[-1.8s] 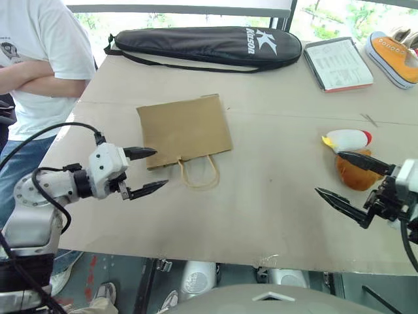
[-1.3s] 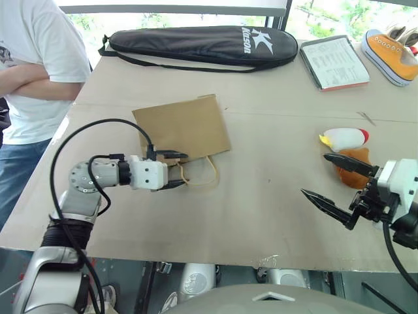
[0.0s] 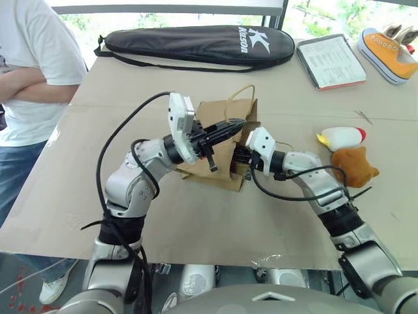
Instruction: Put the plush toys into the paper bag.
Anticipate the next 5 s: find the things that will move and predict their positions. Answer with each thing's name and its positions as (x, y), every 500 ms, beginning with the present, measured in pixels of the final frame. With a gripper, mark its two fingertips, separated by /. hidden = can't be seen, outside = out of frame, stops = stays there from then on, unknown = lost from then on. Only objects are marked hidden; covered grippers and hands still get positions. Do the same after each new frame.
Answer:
brown paper bag: (217, 144) (208, 149) (203, 147) (206, 142) (210, 139) (219, 138) (224, 138) (236, 136) (246, 135) (230, 139) (216, 144)
brown plush toy: (353, 167) (353, 166) (351, 166) (350, 165) (353, 167) (356, 169) (357, 169) (351, 140) (315, 109) (260, 130) (277, 125)
left gripper: (245, 120)/(246, 122) (237, 120)/(238, 122) (233, 116)/(234, 118) (230, 99)/(231, 101) (219, 87)/(220, 89) (221, 100)/(222, 102) (237, 98)/(239, 100) (249, 95)/(250, 97) (250, 84)/(251, 86) (242, 89)/(244, 92) (238, 98)/(239, 100)
right gripper: (214, 147)/(213, 150) (202, 153)/(201, 158) (193, 156)/(193, 163) (193, 153)/(191, 163) (214, 142)/(210, 157) (286, 139)/(273, 158) (369, 156)/(347, 169) (350, 138)/(346, 142) (314, 108)/(312, 112) (260, 125)/(257, 138) (280, 112)/(269, 136)

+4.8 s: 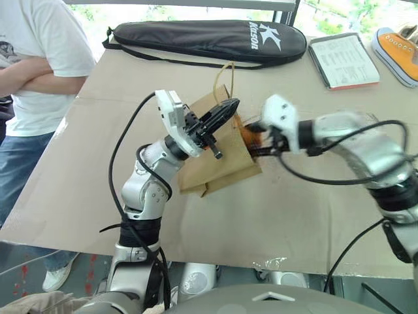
brown paper bag: (216, 144) (216, 144) (229, 143) (226, 142) (230, 139) (239, 143) (229, 140) (225, 149) stops
brown plush toy: (246, 135) (323, 111) (306, 119) (313, 115) (329, 101) (286, 90) hidden (234, 159) (231, 159) stops
white plush toy with red and yellow ends: hidden (348, 137) hidden (344, 136) (347, 137) (347, 137) (346, 136) (347, 137) (347, 137) (344, 135) (325, 128)
left gripper: (238, 99)/(239, 101) (238, 97)/(240, 99) (242, 95)/(243, 98) (238, 96)/(239, 98) (244, 86)/(246, 89) (263, 99)/(265, 101) (261, 96)/(263, 98) (253, 113)/(254, 115) (240, 113)/(241, 116) (246, 112)/(248, 114) (245, 109)/(246, 112)
right gripper: (244, 126)/(240, 152) (335, 91)/(314, 113) (283, 112)/(270, 131) (308, 108)/(300, 115) (325, 94)/(323, 97) (286, 82)/(284, 87) (241, 138)/(240, 142) (235, 138)/(229, 171) (299, 103)/(280, 130) (349, 124)/(336, 132) (329, 120)/(322, 127)

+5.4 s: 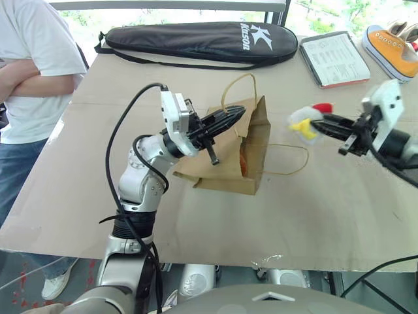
brown paper bag: (225, 147) (221, 147) (218, 148) (218, 148) (217, 146) (222, 136) (259, 130) (274, 134) (279, 136) (275, 135) (274, 131)
brown plush toy: (231, 161) hidden hidden hidden hidden (226, 149) (256, 148) (270, 156) (275, 159) (268, 155) hidden
white plush toy with red and yellow ends: (310, 122) hidden (239, 154) (239, 156) (237, 153) (234, 138) (258, 130) (270, 135) (275, 137) (270, 135) (269, 128)
left gripper: (244, 107)/(246, 109) (246, 106)/(248, 109) (243, 109)/(245, 112) (239, 110)/(240, 112) (236, 108)/(237, 110) (232, 93)/(233, 95) (237, 82)/(239, 84) (220, 84)/(229, 100) (225, 117)/(231, 139) (237, 139)/(244, 164) (238, 137)/(254, 161)
right gripper: (313, 116)/(310, 123) (254, 126)/(251, 143) (239, 135)/(238, 158) (275, 136)/(266, 155) (293, 159)/(281, 168) (288, 123)/(284, 127) (311, 81)/(309, 85) (345, 94)/(326, 113) (385, 138)/(364, 162) (298, 161)/(292, 169) (250, 154)/(249, 158)

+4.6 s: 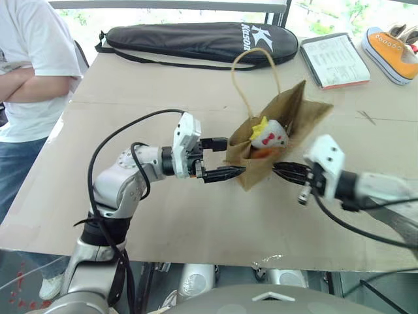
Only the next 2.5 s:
brown paper bag: (274, 135) (274, 130) (268, 135) (263, 143) (265, 145) (269, 146)
left gripper: (239, 142)/(246, 169) (238, 135)/(255, 159) (230, 137)/(239, 148) (223, 135)/(225, 137) (203, 139)/(209, 152) (178, 154)/(189, 175)
right gripper: (274, 164)/(272, 169) (244, 151)/(243, 156) (273, 163)/(265, 177) (329, 167)/(306, 201) (352, 162)/(329, 197) (380, 162)/(356, 196)

